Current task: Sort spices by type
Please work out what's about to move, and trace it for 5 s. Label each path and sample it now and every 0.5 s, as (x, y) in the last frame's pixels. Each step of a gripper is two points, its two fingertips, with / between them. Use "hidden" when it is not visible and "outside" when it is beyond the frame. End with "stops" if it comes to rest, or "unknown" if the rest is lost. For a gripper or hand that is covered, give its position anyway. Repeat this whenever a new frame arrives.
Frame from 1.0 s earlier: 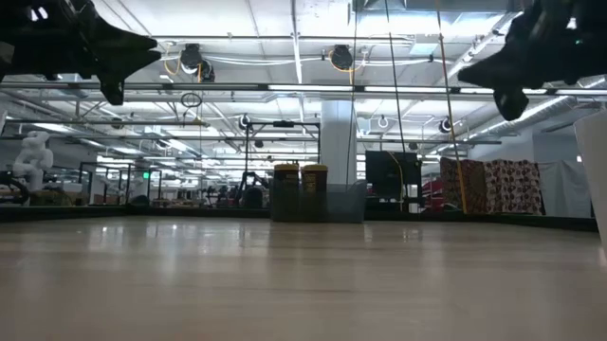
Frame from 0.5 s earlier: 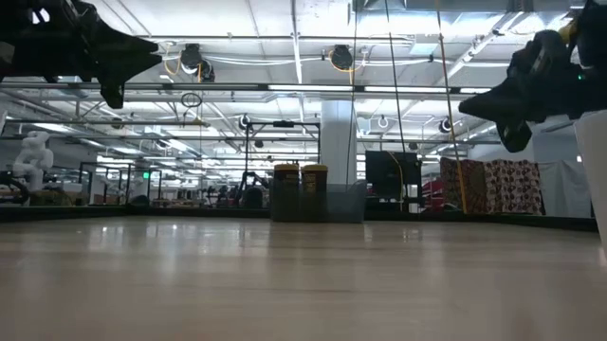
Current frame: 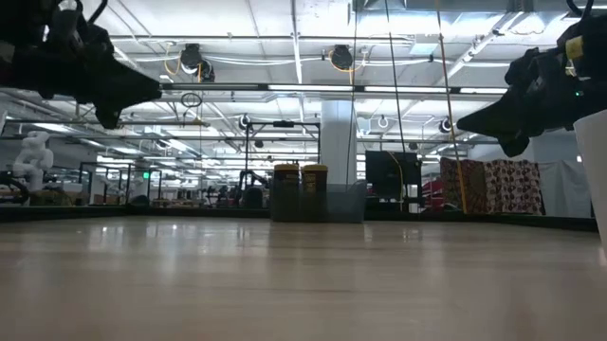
robot's left gripper: (162, 94)/(160, 86) (158, 111)/(156, 104) stops

